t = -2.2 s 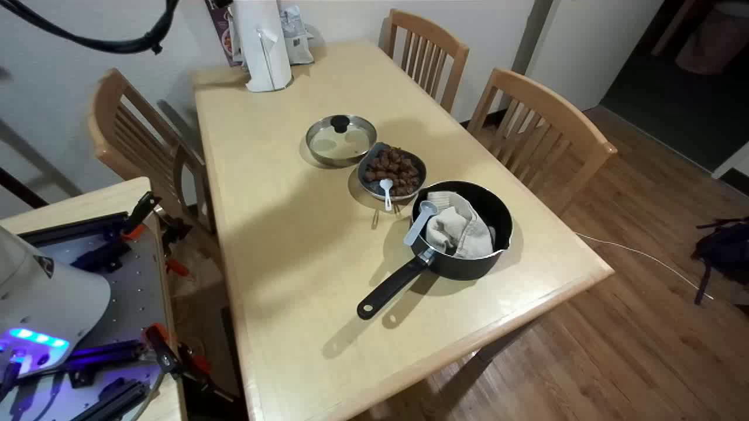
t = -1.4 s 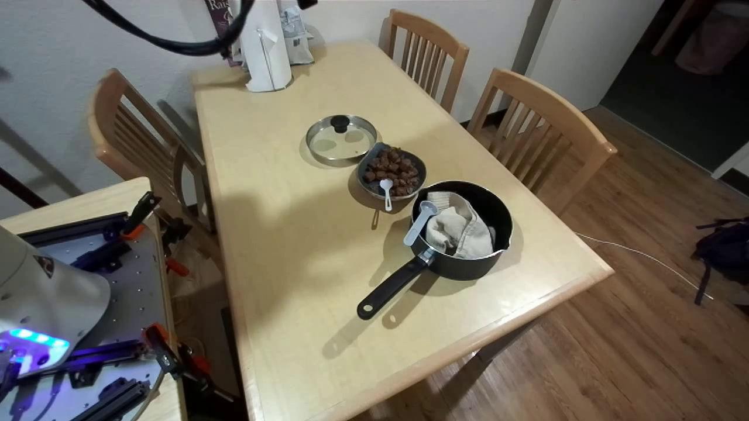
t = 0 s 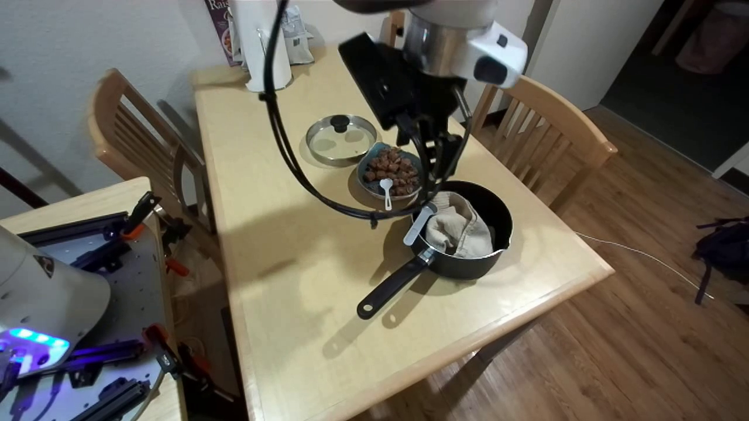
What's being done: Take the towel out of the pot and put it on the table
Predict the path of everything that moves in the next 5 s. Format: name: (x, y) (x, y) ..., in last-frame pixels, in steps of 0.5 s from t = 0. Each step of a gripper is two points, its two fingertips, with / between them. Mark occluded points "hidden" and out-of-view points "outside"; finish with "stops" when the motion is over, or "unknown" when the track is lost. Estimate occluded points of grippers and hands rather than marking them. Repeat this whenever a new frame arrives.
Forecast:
beige towel: (458, 227) (458, 227) (458, 227) (458, 227) (458, 227) (458, 231) (466, 225) (471, 213) (467, 177) (449, 150) (386, 165)
gray measuring spoon: (421, 221) (421, 221) (421, 221) (421, 221) (421, 220) hidden hidden hidden hidden (445, 236) (445, 236)
gripper: (426, 185)/(403, 148) (444, 206)/(420, 171) (457, 214)/(432, 182) (469, 236)/(443, 205) (464, 230)/(437, 204) (450, 238)/(437, 225) (462, 232)/(459, 229) (480, 208)/(477, 205) (475, 156)/(471, 153) (450, 120)/(446, 118) (378, 130)/(374, 128)

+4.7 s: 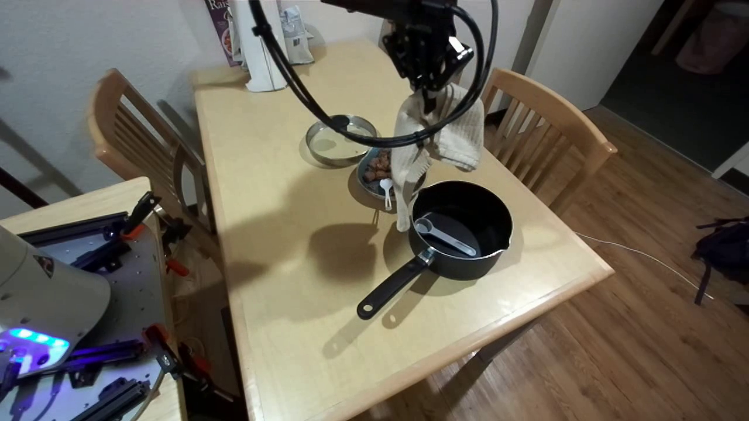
beige towel: (433, 143) (345, 184) (307, 200) (306, 200) (316, 200) (319, 211) (295, 225) (278, 237) (270, 244) stops
gripper: (428, 111)/(424, 109) (341, 159)/(338, 156) (303, 177)/(299, 174) (305, 174)/(302, 171) (315, 173)/(311, 170) (313, 186)/(309, 183) (294, 197)/(290, 195) (277, 213)/(274, 210) (272, 227)/(268, 221) (299, 224)/(281, 202) (316, 229)/(286, 198)

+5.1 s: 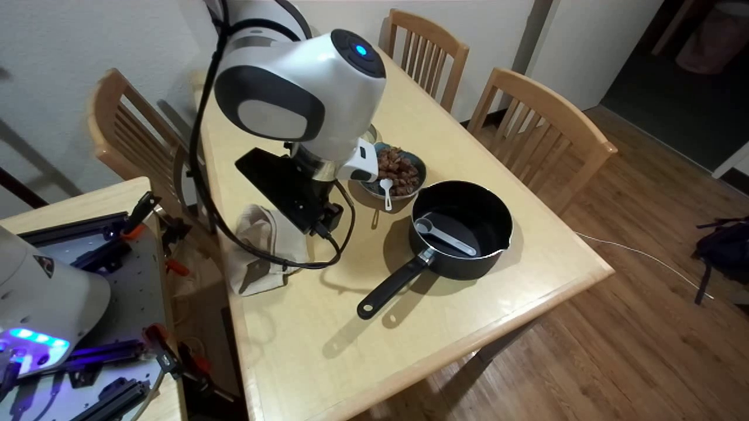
gripper: (312, 232)/(281, 202) (307, 235)/(275, 205) (300, 249)/(261, 224) (310, 241)/(269, 224) (321, 242)/(279, 230) (323, 240)/(282, 237) (311, 242)/(270, 239) (313, 238)/(273, 237) (294, 251)/(253, 249) (288, 256)/(262, 254) (283, 255)/(277, 255)

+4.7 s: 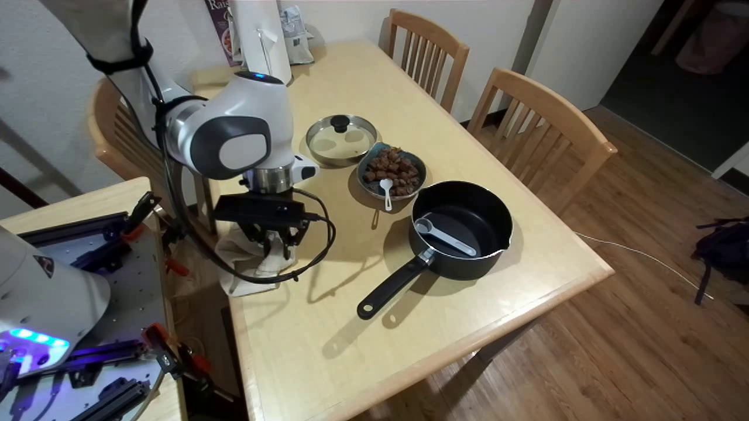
beige towel: (258, 254) (260, 253) (268, 257) (291, 269) (297, 281) (303, 290) (324, 285) (340, 256) (335, 211) (330, 166) (327, 178)
gripper: (286, 256)/(269, 255) (285, 255)/(282, 254) (295, 255)/(292, 254) (314, 257)/(311, 255) (315, 286)/(312, 283) (312, 295)/(310, 292) (326, 273)/(324, 270) (324, 219)/(321, 217) (323, 182)/(320, 180) (321, 114)/(318, 115) (343, 150)/(340, 151)

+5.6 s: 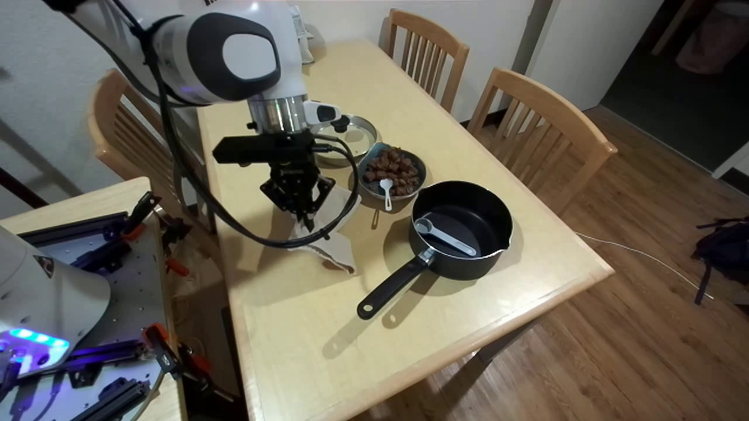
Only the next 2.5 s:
beige towel: (324, 226) (307, 241) (290, 256) (274, 268) stops
gripper: (309, 230)/(306, 230) (261, 252)/(258, 251) (225, 272)/(222, 270) (234, 300)/(226, 294) (258, 299)/(232, 281) (317, 225)/(274, 218)

